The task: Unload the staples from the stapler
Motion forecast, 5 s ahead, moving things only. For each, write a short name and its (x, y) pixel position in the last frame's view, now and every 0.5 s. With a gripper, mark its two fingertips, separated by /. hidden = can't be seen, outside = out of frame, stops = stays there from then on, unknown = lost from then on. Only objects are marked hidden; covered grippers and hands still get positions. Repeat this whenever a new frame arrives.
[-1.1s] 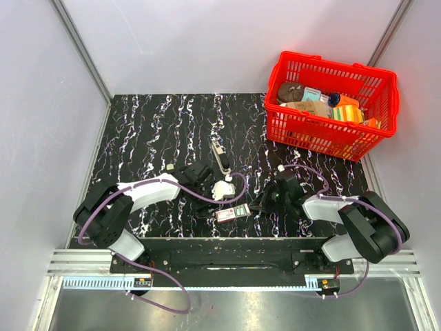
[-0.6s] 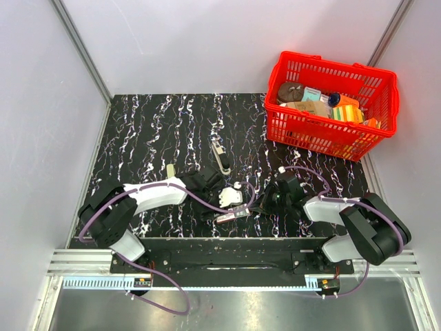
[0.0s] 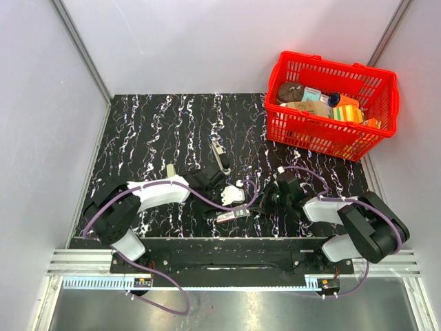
robot's left gripper: (215, 204)/(216, 217) (216, 203)/(217, 215) (217, 202)/(218, 214) (219, 200)/(220, 212) (219, 200)/(220, 212) (219, 200)/(220, 212) (219, 200)/(220, 212) (219, 200)/(220, 212) (219, 200)/(220, 212) (217, 196)/(218, 212) (194, 159)/(204, 181)
robot's right gripper: (248, 207)/(248, 207) (246, 207)/(246, 207) (244, 208)/(244, 208) (241, 209)/(241, 209) (248, 203)/(251, 206) (247, 209)/(251, 211) (244, 208)/(247, 210) (242, 210)/(244, 212) (238, 213)/(240, 214) (239, 210)/(243, 213) (239, 190)/(256, 196)

